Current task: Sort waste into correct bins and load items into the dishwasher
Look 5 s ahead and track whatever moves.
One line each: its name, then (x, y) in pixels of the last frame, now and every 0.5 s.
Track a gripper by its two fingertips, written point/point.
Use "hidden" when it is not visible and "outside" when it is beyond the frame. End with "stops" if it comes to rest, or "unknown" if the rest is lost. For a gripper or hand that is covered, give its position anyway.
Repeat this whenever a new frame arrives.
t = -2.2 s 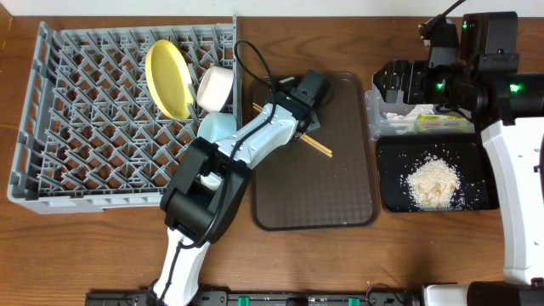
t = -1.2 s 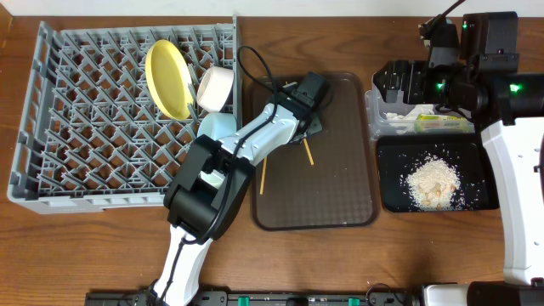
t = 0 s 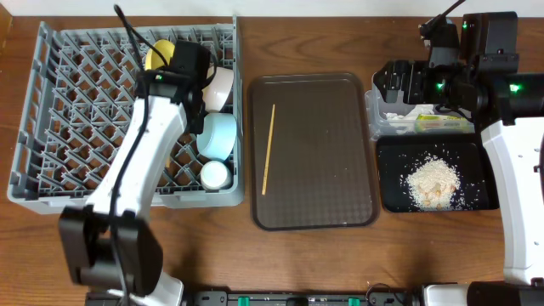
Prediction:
wooden chopstick: (176, 124) (189, 139) stops
wooden chopstick: (269, 150) (269, 150) (269, 150) (269, 150) (268, 150) (268, 152) (257, 149) (206, 131) (179, 130) (184, 142) (185, 144)
robot's left gripper: (170, 120)/(172, 120) (168, 126)/(183, 127) (249, 108)/(264, 110) (271, 144)/(283, 145) (267, 145)/(280, 146) (268, 144)/(273, 145) (270, 145)/(271, 146) (220, 109)/(222, 110) (167, 112)/(170, 112) (162, 122)/(179, 122) (134, 122)/(179, 114)

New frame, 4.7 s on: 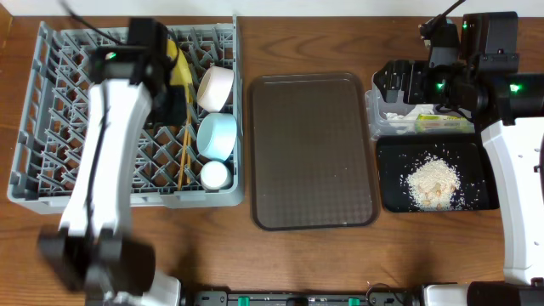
robot's left gripper: (156, 117)/(175, 116) (120, 138)/(170, 129) (116, 136)/(170, 126) (115, 136)/(170, 126) (116, 137)/(171, 127) (116, 137)/(171, 127) (116, 137)/(171, 127) (116, 137)/(171, 127) (116, 138)/(171, 127) (98, 141)/(149, 125) (110, 167)/(154, 155)
robot's right gripper: (375, 78)/(418, 79) (375, 78)/(418, 79) (375, 78)/(418, 79) (380, 76)/(425, 76) (384, 121)/(430, 110) (382, 176)/(426, 168) (386, 179)/(433, 169) stops

